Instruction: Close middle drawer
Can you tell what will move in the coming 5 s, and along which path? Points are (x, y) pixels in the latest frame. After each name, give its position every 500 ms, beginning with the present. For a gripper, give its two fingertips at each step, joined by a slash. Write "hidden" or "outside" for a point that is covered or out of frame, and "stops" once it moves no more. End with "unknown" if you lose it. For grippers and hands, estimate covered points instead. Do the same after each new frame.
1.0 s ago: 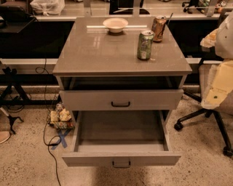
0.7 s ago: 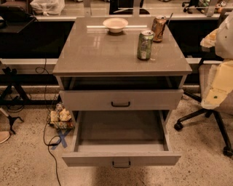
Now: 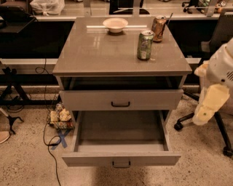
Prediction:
gray drawer with black handle: (121, 139) (121, 139) (121, 139) (121, 139) (121, 139) (121, 139) (121, 139) (121, 135) (121, 134) (121, 132) (120, 128)
robot gripper: (198, 123)/(196, 72) (179, 144)/(181, 107) (159, 159)/(163, 141) (160, 152)/(161, 145) (160, 151)/(161, 147) (159, 160)/(160, 157) (158, 166)/(159, 163) (154, 164)/(155, 161) (152, 163)/(153, 160) (150, 157)/(151, 154) (147, 149)/(149, 146)

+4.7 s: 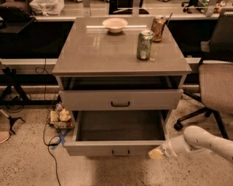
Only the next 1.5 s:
gray drawer with black handle: (121, 131) (120, 127) (120, 122) (120, 117)
robot gripper: (150, 155)/(151, 152) (146, 145)/(147, 142) (142, 136)/(143, 134) (138, 128)/(139, 125)

